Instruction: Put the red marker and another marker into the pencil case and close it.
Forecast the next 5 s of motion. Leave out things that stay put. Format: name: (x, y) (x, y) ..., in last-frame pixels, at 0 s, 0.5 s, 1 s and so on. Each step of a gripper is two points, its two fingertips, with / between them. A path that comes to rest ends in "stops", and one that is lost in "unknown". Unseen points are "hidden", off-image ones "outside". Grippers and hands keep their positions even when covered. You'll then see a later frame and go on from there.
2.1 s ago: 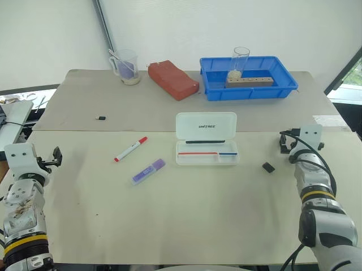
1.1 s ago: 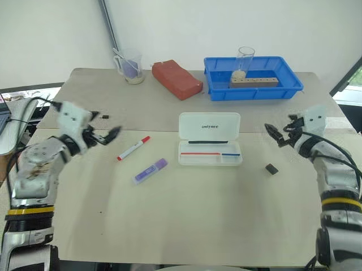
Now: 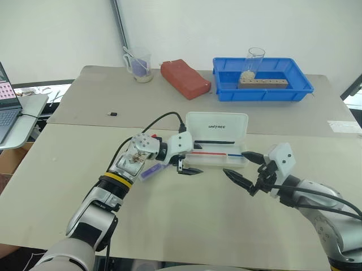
translucent white pencil case: (216, 139) (215, 141) (212, 153) (212, 158) (212, 158) (212, 158) (212, 158) (212, 158) (209, 158) stops
white marker with red cap: (140, 145) (141, 145) (142, 146) (142, 145) (142, 145) (142, 144) (150, 130) (162, 108) (214, 161) (206, 163) (205, 162)
left gripper: (204, 172)/(203, 148) (204, 169)/(203, 159) (199, 183)/(198, 177) (195, 197)/(197, 179) (183, 195)/(185, 170) (148, 155)/(136, 140) (146, 138)/(137, 128) (158, 115)/(155, 108) (205, 164)/(204, 158) (206, 170)/(204, 145) (165, 158)/(155, 139)
right gripper: (223, 169)/(241, 153) (222, 169)/(240, 153) (223, 177)/(238, 158) (220, 178)/(233, 159) (214, 171)/(226, 149) (184, 156)/(195, 129) (186, 157)/(197, 131) (204, 167)/(214, 143) (223, 174)/(236, 152) (219, 171)/(232, 150) (199, 173)/(208, 148)

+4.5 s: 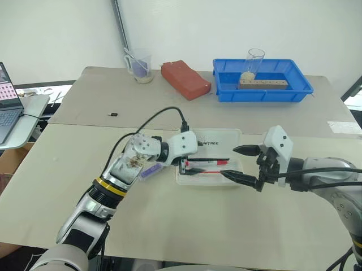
purple highlighter: (155, 169) (155, 169) (166, 168) (188, 169) (199, 172) (199, 175) (199, 177) stops
black eraser: hidden hidden hidden hidden hidden hidden (277, 172) (274, 172) (266, 172) (254, 175) (243, 178)
left gripper: (206, 170)/(204, 145) (165, 158)/(155, 139) (164, 176)/(157, 164) (182, 175)/(179, 164) (197, 177)/(196, 162) (209, 178)/(208, 155) (222, 179)/(220, 148) (222, 179)/(220, 146) (219, 180)/(218, 147) (202, 170)/(199, 141) (185, 159)/(179, 135)
right gripper: (219, 171)/(232, 150) (199, 173)/(208, 148) (199, 178)/(206, 153) (215, 180)/(223, 157) (230, 182)/(240, 161) (250, 181)/(263, 163) (271, 180)/(286, 165) (269, 177)/(279, 167) (262, 174)/(265, 170) (248, 167)/(255, 157) (235, 159)/(244, 143)

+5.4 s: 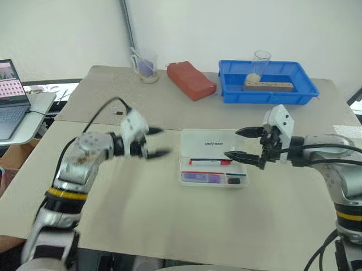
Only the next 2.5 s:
translucent white pencil case: (214, 158) (213, 158) (213, 161) (214, 165) (214, 169) (215, 172)
left gripper: (172, 151)/(164, 130) (179, 124)/(175, 119) (189, 132)/(187, 129) (178, 140)/(173, 131) (161, 147)/(152, 131) (146, 150)/(133, 129)
right gripper: (224, 153)/(235, 133) (209, 138)/(225, 116) (214, 148)/(228, 125) (224, 156)/(238, 134) (235, 162)/(248, 141) (247, 165)/(260, 146)

